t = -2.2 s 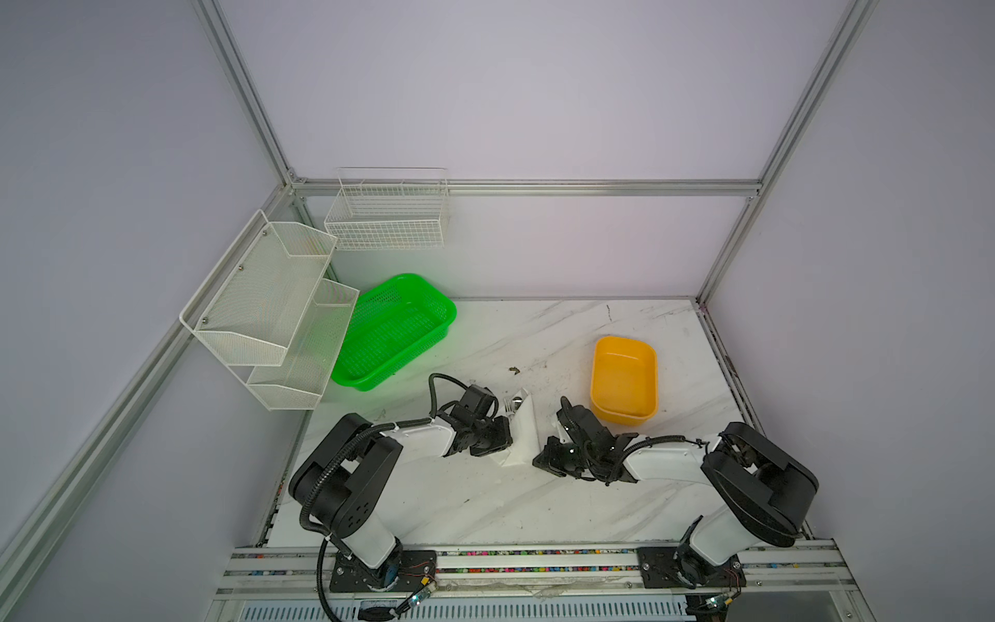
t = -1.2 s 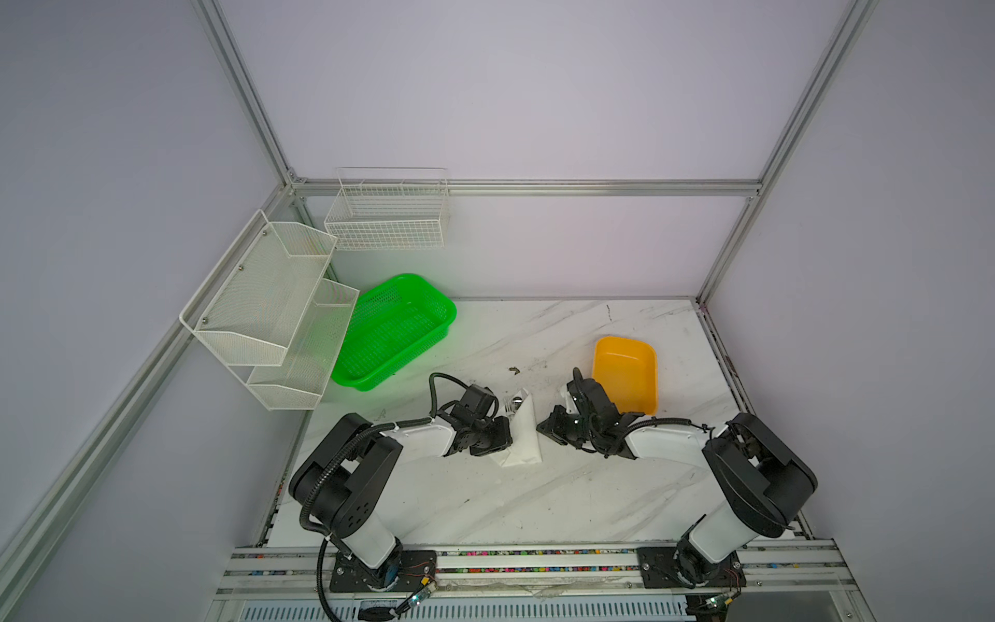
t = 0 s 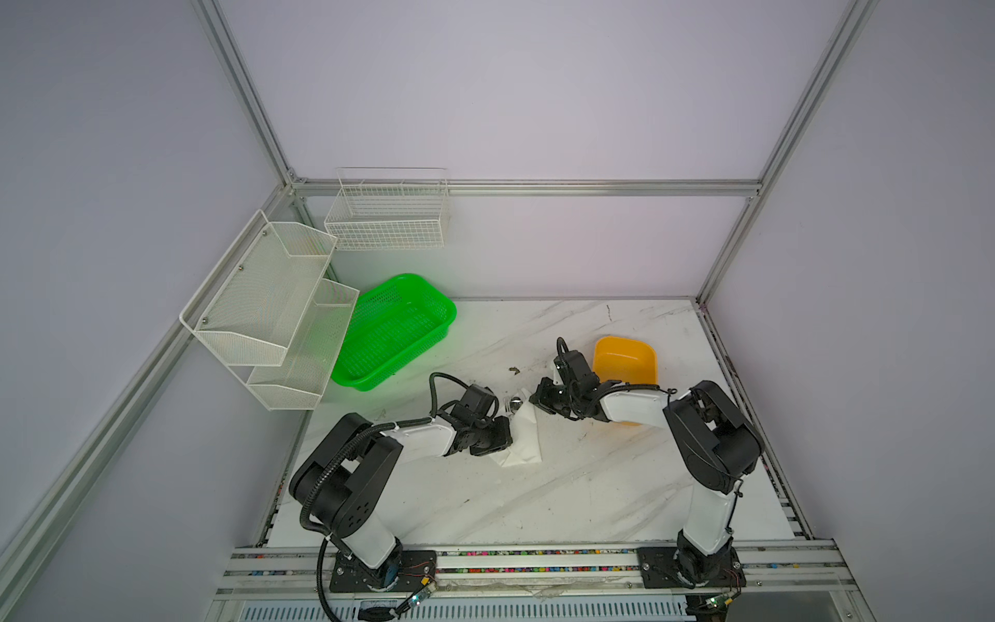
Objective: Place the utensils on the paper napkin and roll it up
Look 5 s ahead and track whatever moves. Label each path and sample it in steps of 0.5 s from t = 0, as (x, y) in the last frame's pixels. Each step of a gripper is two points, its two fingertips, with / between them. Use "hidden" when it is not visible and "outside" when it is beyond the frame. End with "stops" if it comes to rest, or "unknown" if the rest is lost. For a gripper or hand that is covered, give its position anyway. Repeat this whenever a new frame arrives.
robot's left gripper: (510, 441)/(511, 441) (510, 441)/(511, 441) (510, 441)/(511, 441) (510, 442)/(511, 441) (510, 442)/(511, 441) (510, 442)/(511, 441) (509, 442)/(512, 441) (491, 431)/(511, 425) (472, 433)/(491, 424) (476, 437)/(495, 428) (493, 440)/(507, 427)
robot's right gripper: (530, 399)/(530, 400) (533, 401)/(534, 401) (529, 400)/(530, 401) (531, 401)/(533, 402) (528, 417)/(531, 418) (519, 451)/(520, 451) stops

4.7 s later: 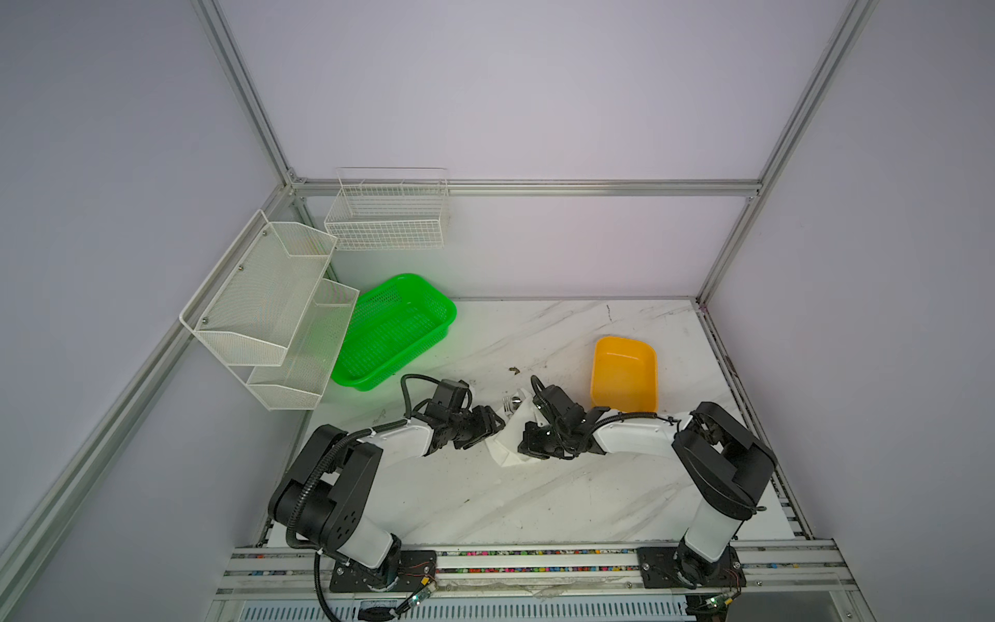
robot's left gripper: (487, 435)/(504, 425) (496, 445)/(507, 431) (493, 433)/(500, 422) (491, 440)/(493, 438) (500, 433)/(501, 432) (513, 428)/(514, 427) (530, 429)/(531, 429) (532, 430)/(533, 429) (543, 431)/(544, 430) stops

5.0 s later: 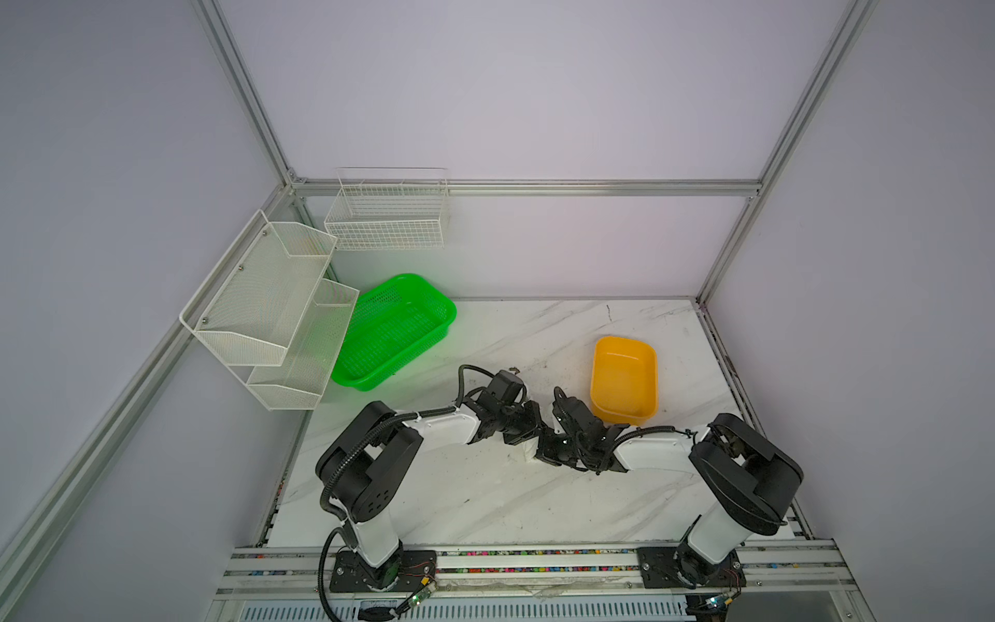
robot's left gripper: (547, 430)/(548, 430) (550, 432)/(552, 431) (553, 432)/(554, 432) (555, 432)/(556, 431) (556, 429)/(558, 428) (560, 433)/(561, 433) (560, 432)/(562, 431) (560, 434)/(563, 432) (542, 409)/(563, 401) (537, 397)/(544, 394) (538, 409)/(544, 405)
robot's right gripper: (532, 451)/(533, 451) (534, 451)/(537, 452) (549, 438)/(562, 446) (542, 443)/(559, 452) (540, 443)/(552, 448) (545, 448)/(551, 451) stops

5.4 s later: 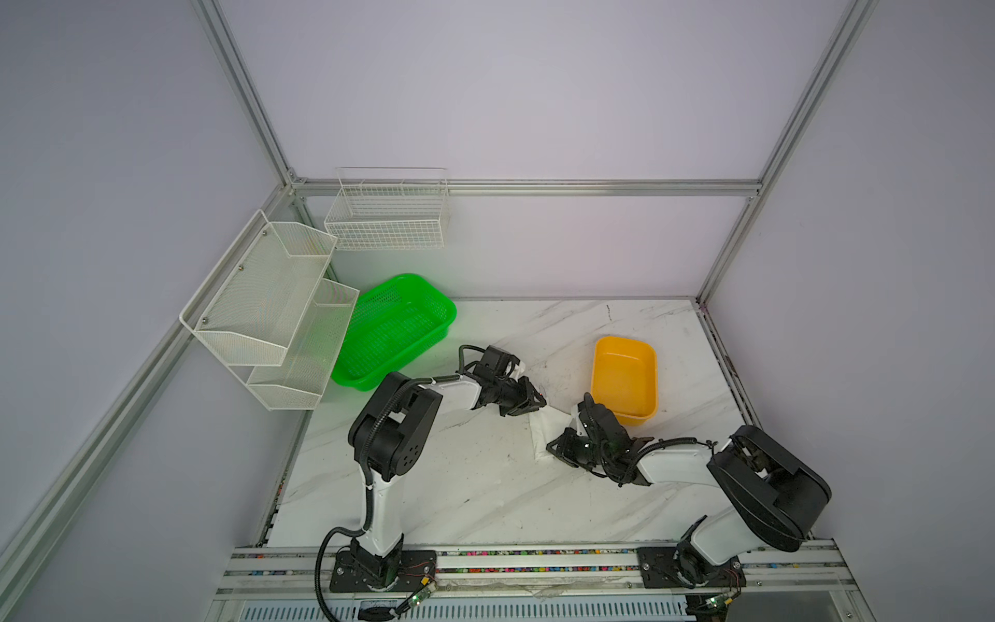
robot's left gripper: (539, 407)/(546, 403) (534, 396)/(538, 393) (530, 404)/(535, 401) (531, 400)/(537, 397) (529, 392)/(542, 384) (540, 427)/(545, 425) (541, 448)/(545, 446) (541, 458)/(545, 457) (541, 452)/(545, 450) (539, 456)/(544, 454) (526, 442)/(542, 436)

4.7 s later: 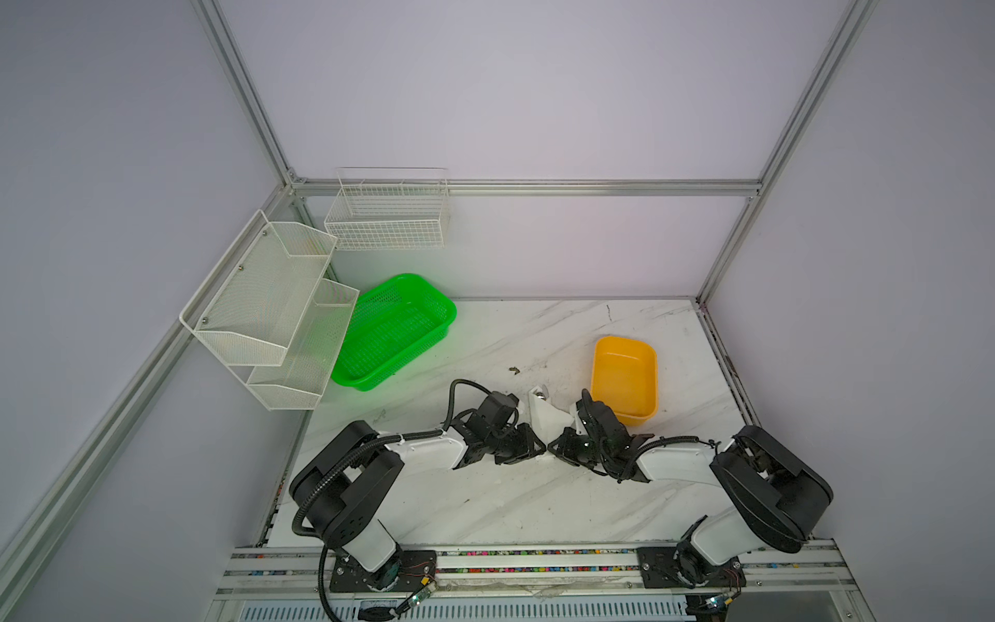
robot's left gripper: (536, 452)/(545, 449) (528, 430)/(544, 424) (536, 429)/(545, 427) (540, 429)/(547, 427) (542, 428)/(549, 426) (542, 427)/(556, 423) stops
robot's right gripper: (550, 447)/(552, 448) (553, 447)/(554, 447) (555, 447)/(557, 448) (558, 439)/(571, 446) (563, 437)/(571, 442) (565, 443)/(569, 446) (563, 447)/(566, 449) (564, 446)/(568, 448) (568, 428)/(584, 439) (609, 390)/(627, 403) (586, 412)/(602, 424)

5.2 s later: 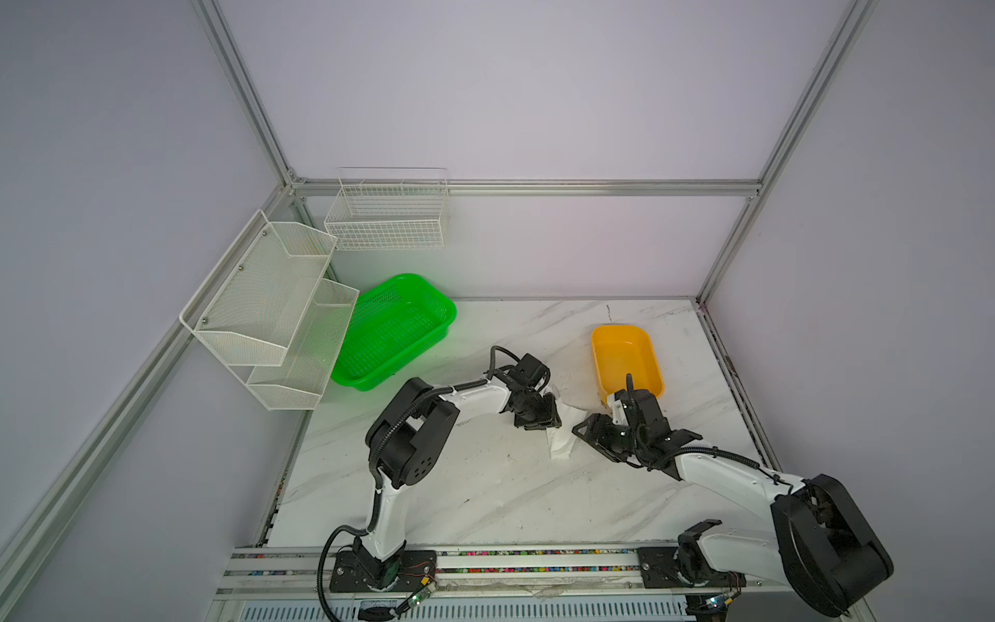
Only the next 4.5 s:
robot's left gripper: (548, 428)/(561, 426) (548, 428)/(561, 426) (548, 425)/(560, 424) (542, 429)/(555, 427) (545, 431)/(555, 429) (549, 431)/(557, 429) (550, 431)/(558, 429) (549, 430)/(557, 428) (523, 430)/(538, 427) (505, 419)/(524, 412)
robot's right gripper: (574, 430)/(589, 442) (559, 427)/(573, 439) (560, 428)/(566, 432) (563, 430)/(566, 433) (564, 430)/(567, 433) (561, 427)/(568, 432) (559, 425)/(565, 429) (558, 425)/(561, 426) stops

